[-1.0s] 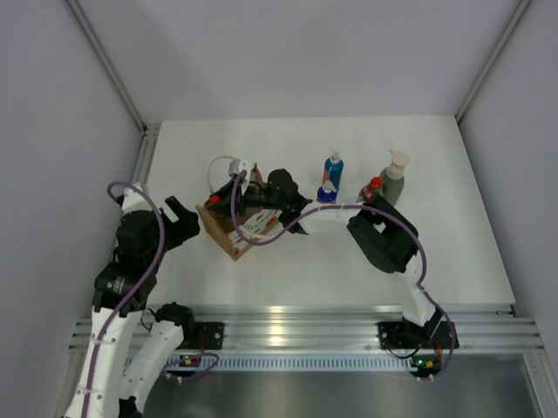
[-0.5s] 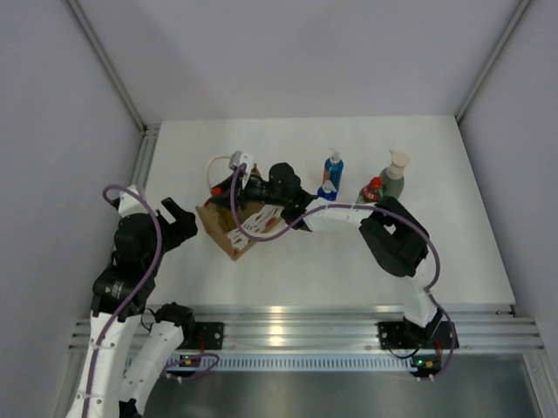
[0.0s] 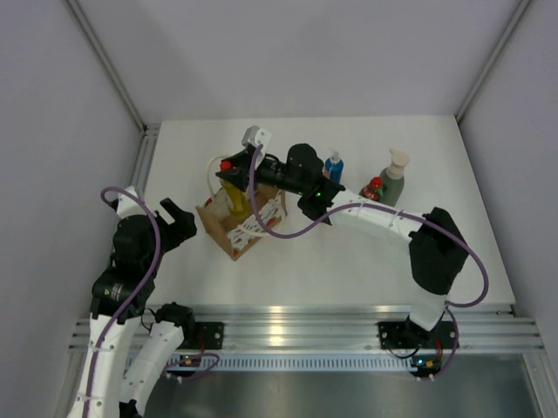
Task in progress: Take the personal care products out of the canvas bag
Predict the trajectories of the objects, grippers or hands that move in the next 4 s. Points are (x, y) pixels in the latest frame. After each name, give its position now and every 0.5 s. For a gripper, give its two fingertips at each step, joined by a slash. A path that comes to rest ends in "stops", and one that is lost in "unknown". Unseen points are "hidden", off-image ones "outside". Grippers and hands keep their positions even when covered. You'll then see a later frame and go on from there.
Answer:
yellow bottle with red cap: (233, 192) (273, 169) (336, 196) (348, 219) (354, 230) stops
left gripper: (194, 233)/(164, 201) (193, 233)/(161, 202) (191, 233)/(159, 203) (191, 234)/(158, 204) (191, 234)/(158, 204) (191, 234)/(158, 204) (192, 227)/(163, 195) (183, 233)/(154, 198) (176, 241)/(146, 206)
right gripper: (217, 174)/(224, 160) (259, 147)/(269, 133) (326, 171)/(337, 160) (345, 195)/(358, 189) (352, 202)/(368, 204) (351, 197)/(370, 210) (378, 219)/(397, 224) (409, 240)/(430, 244) (429, 253)/(450, 259)

